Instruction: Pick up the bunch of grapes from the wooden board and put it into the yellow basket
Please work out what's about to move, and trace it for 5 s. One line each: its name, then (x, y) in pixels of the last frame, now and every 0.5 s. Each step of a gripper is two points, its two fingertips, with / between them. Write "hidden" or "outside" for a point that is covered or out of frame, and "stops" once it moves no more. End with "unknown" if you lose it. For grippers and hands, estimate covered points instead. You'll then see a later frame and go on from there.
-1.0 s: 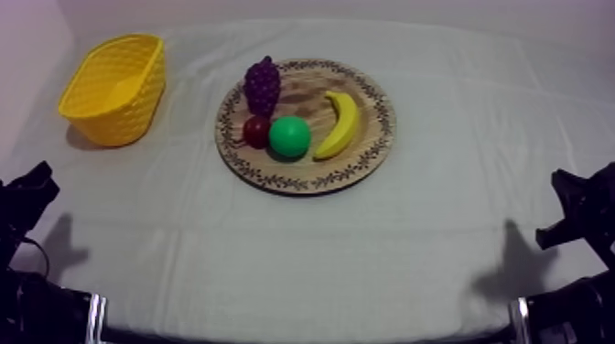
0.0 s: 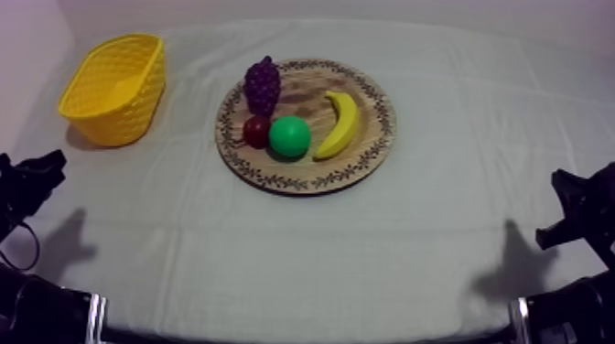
purple grape bunch: (262, 87) (262, 87) (262, 87) (262, 87) (262, 87) (262, 87) (262, 87) (262, 87) (262, 87) (265, 87) (263, 70)
robot's left gripper: (62, 165)/(62, 165) (76, 122)/(76, 122) (118, 62)/(118, 62) (213, 34)/(213, 34) (236, 37)/(251, 37) (216, 44)/(280, 43) (226, 66)/(288, 68) (234, 84)/(290, 88) (246, 89)/(296, 94) (251, 92)/(286, 95) (248, 77)/(285, 81)

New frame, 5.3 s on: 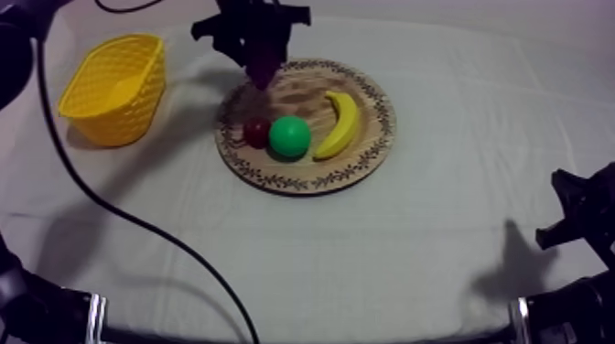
purple grape bunch: (262, 60) (198, 53) (138, 48) (91, 55) (92, 61) (108, 88) (118, 105) stops
robot's left gripper: (240, 60)/(281, 65) (196, 50)/(238, 51) (115, 57)/(154, 52) (65, 67)/(100, 58) (75, 72)/(109, 64) (95, 88)/(133, 82) (86, 89)/(135, 79) (67, 77)/(115, 65) (52, 100)/(78, 93) (50, 129)/(51, 129) (57, 181)/(57, 181)

